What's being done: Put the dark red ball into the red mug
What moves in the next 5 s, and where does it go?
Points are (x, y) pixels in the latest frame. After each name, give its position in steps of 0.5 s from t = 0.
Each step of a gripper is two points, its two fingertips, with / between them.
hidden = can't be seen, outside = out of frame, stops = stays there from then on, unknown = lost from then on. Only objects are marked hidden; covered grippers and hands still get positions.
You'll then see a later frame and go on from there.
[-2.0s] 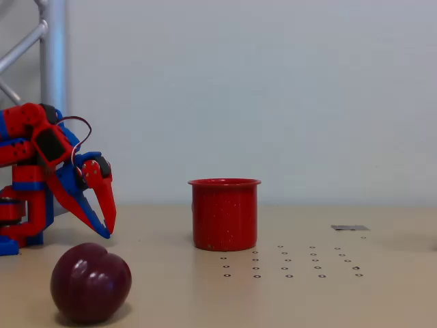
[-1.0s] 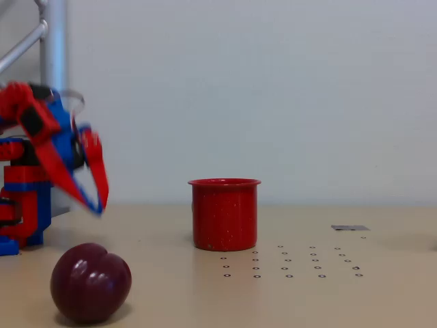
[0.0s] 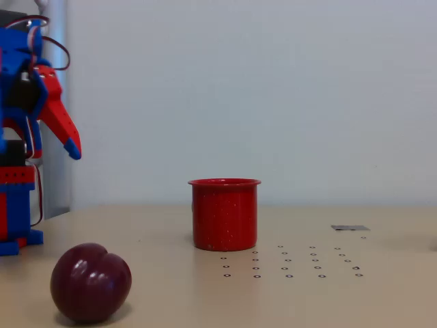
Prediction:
gripper: (6, 154)/(79, 164) outside/(111, 185) (96, 207)/(173, 218) (73, 204)/(160, 220) (33, 229)/(127, 245) (42, 270)/(130, 276) (48, 280)/(138, 286) (50, 287)/(138, 295) (49, 295)/(123, 302) (36, 313)/(126, 315) (26, 320)/(122, 321)

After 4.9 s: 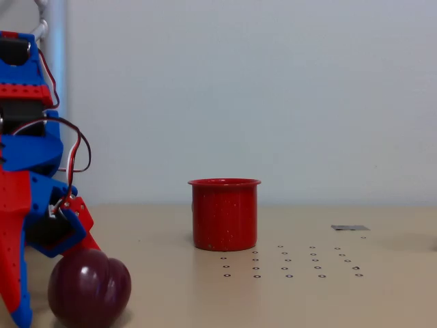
dark red plum-like ball: (89, 290) (86, 288) (83, 287) (89, 287) (96, 288) (96, 288) (102, 276) (150, 218) (183, 168) (193, 155) (203, 145)
gripper: (25, 320)/(121, 322) (49, 311)/(139, 313) (76, 301)/(159, 303) (53, 319)/(137, 318) (57, 325)/(124, 324) (57, 325)/(122, 325) (57, 318)/(121, 316) (122, 247)/(173, 246) (181, 182)/(215, 177) (184, 183)/(216, 169) (196, 170)/(226, 154)

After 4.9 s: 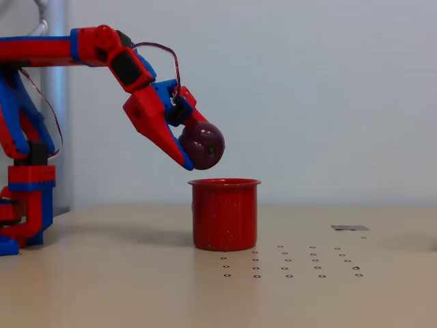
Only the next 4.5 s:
dark red plum-like ball: (201, 146) (208, 142) (212, 141) (213, 153) (219, 162) hidden hidden hidden hidden hidden
gripper: (195, 170)/(226, 154) (223, 148)/(243, 129) (207, 165)/(235, 146) (203, 178)/(233, 159) (210, 173)/(247, 147) (202, 163)/(206, 161) (153, 162)/(153, 162) (120, 174)/(120, 174) (100, 222)/(100, 222) (98, 247)/(98, 247)

